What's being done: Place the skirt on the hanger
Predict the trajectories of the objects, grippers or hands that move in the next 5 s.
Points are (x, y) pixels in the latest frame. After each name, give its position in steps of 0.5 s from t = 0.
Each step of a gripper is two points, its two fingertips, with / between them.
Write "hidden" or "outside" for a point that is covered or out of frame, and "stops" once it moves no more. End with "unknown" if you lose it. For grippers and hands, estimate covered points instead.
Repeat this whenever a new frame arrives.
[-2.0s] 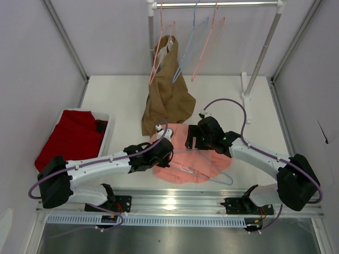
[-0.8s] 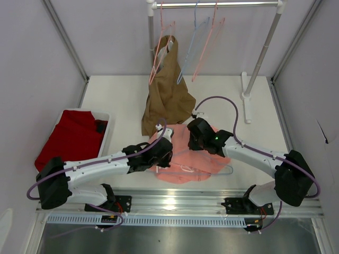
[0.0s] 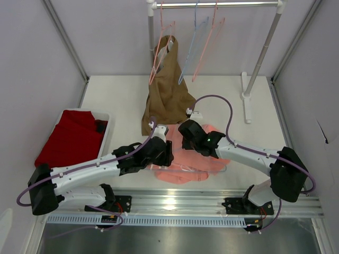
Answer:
blue wire hanger: (184, 159) (183, 160) (184, 161) (184, 161) (185, 162) (183, 162) (180, 161) (179, 158) (178, 155) (176, 153) (174, 150)
robot's left gripper: (163, 155)/(173, 157) (160, 153)/(172, 154) (171, 148)/(184, 150) (182, 147)/(193, 149) (187, 149)/(189, 149) (186, 150)/(186, 150) (184, 149)/(184, 149) (179, 144)/(179, 145) (177, 143)/(178, 143) (172, 140)/(172, 140) (166, 136)/(167, 136)
robot's right gripper: (185, 142)/(185, 142) (174, 141)/(187, 142) (189, 136)/(205, 140) (206, 138)/(220, 142) (208, 149)/(221, 152) (202, 154)/(212, 156) (206, 160)/(208, 160) (216, 151)/(216, 151) (219, 150)/(219, 150) (219, 150)/(219, 150) (220, 151)/(223, 152)

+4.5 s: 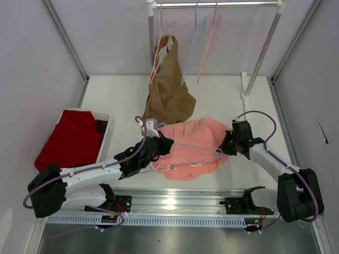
robot's right gripper: (219, 150)/(219, 150) (219, 150)/(223, 152) (210, 155)/(214, 156) (195, 168)/(198, 168) (191, 165)/(195, 164) (190, 165)/(194, 163) (195, 166)/(195, 166) (210, 160)/(210, 160) (211, 159)/(211, 159) (205, 163)/(207, 163) (204, 164)/(207, 164)

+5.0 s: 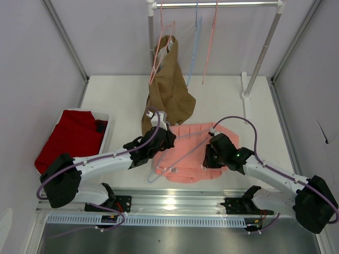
pink skirt: (194, 152) (194, 152) (193, 149) (192, 145) stops
robot's right gripper: (203, 164)/(206, 164) (208, 162)/(208, 162) (215, 147)/(215, 147) (220, 138)/(220, 138) (221, 135)/(221, 135) (220, 135)/(220, 135) stops

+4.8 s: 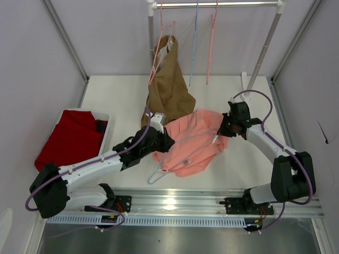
pink skirt: (191, 142) (191, 143) (190, 143) (190, 143) (189, 142) (189, 142) (189, 142) (189, 142) (189, 142) (190, 143) (184, 148)
blue wire hanger: (180, 149) (180, 150) (179, 151) (178, 149) (178, 149) (178, 150) (179, 152) (179, 152) (182, 149) (184, 137) (186, 115)
robot's left gripper: (174, 141)/(174, 141) (176, 144)/(176, 144) (174, 143)/(174, 143) (171, 143)/(171, 143) (171, 143)/(171, 143) (171, 144)/(171, 144) (173, 146)/(173, 146) (174, 147)/(174, 147) (178, 142)/(178, 142) (184, 129)/(184, 129) (190, 98)/(190, 98)
robot's right gripper: (218, 133)/(218, 133) (218, 133)/(218, 133) (218, 133)/(218, 133) (214, 129)/(214, 129) (214, 129)/(214, 129) (215, 130)/(215, 130) (216, 130)/(216, 130) (215, 129)/(215, 129) (210, 131)/(210, 131) (213, 132)/(213, 132) (221, 112)/(221, 112)

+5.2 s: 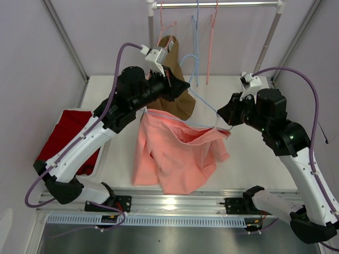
pink skirt: (177, 151) (182, 155) (183, 159) (182, 163) (183, 163) (186, 163) (186, 163) (186, 163) (186, 163) (189, 162) (190, 161)
blue wire hanger: (188, 103) (192, 109) (194, 118) (196, 129) (213, 154) (215, 162) (215, 163) (215, 163) (216, 162) (217, 158) (214, 149)
robot's left gripper: (190, 84)/(190, 84) (199, 92)/(199, 92) (200, 98)/(200, 98) (195, 113)/(195, 113) (193, 122)/(193, 122) (188, 132)/(189, 132) (194, 165)/(198, 167) (201, 171)/(206, 172) (207, 171)/(210, 172) (210, 168)/(210, 168) (200, 152)/(200, 152)
robot's right gripper: (218, 111)/(218, 111) (213, 103)/(218, 101) (205, 117)/(217, 108) (199, 126)/(210, 116) (197, 128)/(205, 115) (194, 126)/(205, 118) (196, 131)/(207, 126) (198, 131)/(210, 126) (198, 131)/(210, 126) (201, 129)/(212, 124) (202, 126)/(213, 121)

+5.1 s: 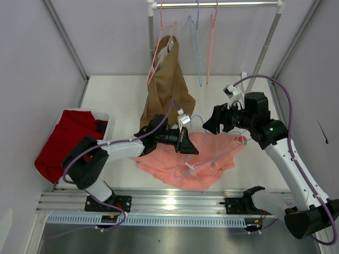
pink skirt: (189, 160) (189, 160) (188, 160) (187, 161) (185, 164) (184, 166) (190, 165) (197, 164) (201, 162) (207, 151) (226, 130)
blue wire hanger: (213, 147) (210, 142) (206, 139) (205, 140) (207, 147) (214, 146) (227, 142) (235, 139) (239, 134) (244, 116) (255, 86)
robot's left gripper: (199, 152)/(199, 152) (196, 147)/(196, 147) (193, 144)/(193, 144) (189, 141)/(189, 141) (189, 139)/(189, 139) (187, 123)/(190, 127) (180, 105)/(186, 111) (175, 104)/(181, 109) (172, 106)/(178, 111) (169, 109)/(175, 113) (168, 112)/(174, 116)
robot's right gripper: (203, 125)/(214, 120) (200, 128)/(209, 122) (196, 134)/(203, 127) (196, 134)/(199, 131) (198, 134)/(199, 134) (207, 129)/(207, 128) (221, 125)/(222, 125) (230, 121)/(231, 121) (235, 116)/(236, 116) (243, 98)/(243, 98) (258, 63)/(259, 63)

